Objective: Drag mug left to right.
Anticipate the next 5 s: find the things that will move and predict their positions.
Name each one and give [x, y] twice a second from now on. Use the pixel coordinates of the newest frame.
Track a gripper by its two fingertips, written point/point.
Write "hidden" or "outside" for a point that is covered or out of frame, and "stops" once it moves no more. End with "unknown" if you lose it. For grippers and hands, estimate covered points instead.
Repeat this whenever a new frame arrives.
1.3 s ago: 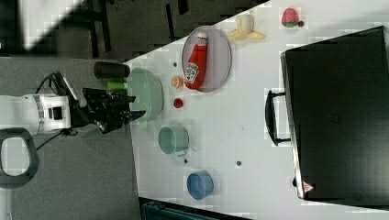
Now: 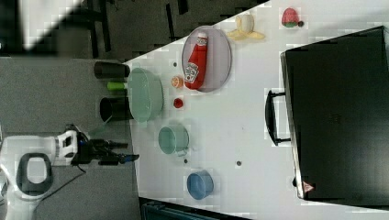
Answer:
green mug: [174, 140] [174, 140] [174, 140] [174, 140] [175, 140] [180, 139] [189, 137] [198, 136] [208, 132] [219, 129] [229, 128]
black robot gripper: [139, 157]/[128, 145] [160, 152]/[146, 145] [181, 147]/[165, 144] [193, 143]/[176, 143] [191, 141]/[180, 141] [196, 138]/[186, 138] [205, 135]/[197, 136] [215, 132]/[207, 133] [226, 129]/[218, 130] [237, 126]/[230, 127] [250, 125]/[239, 126]

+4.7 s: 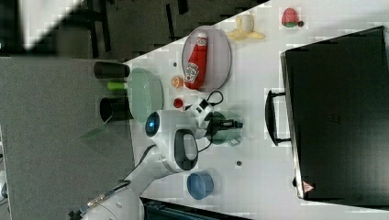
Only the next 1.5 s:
green mug: [223, 128] [233, 128] [239, 128] [239, 128]
black robot gripper: [242, 125]/[235, 126] [256, 125]/[243, 126] [254, 126]/[236, 124] [238, 128]/[219, 121]

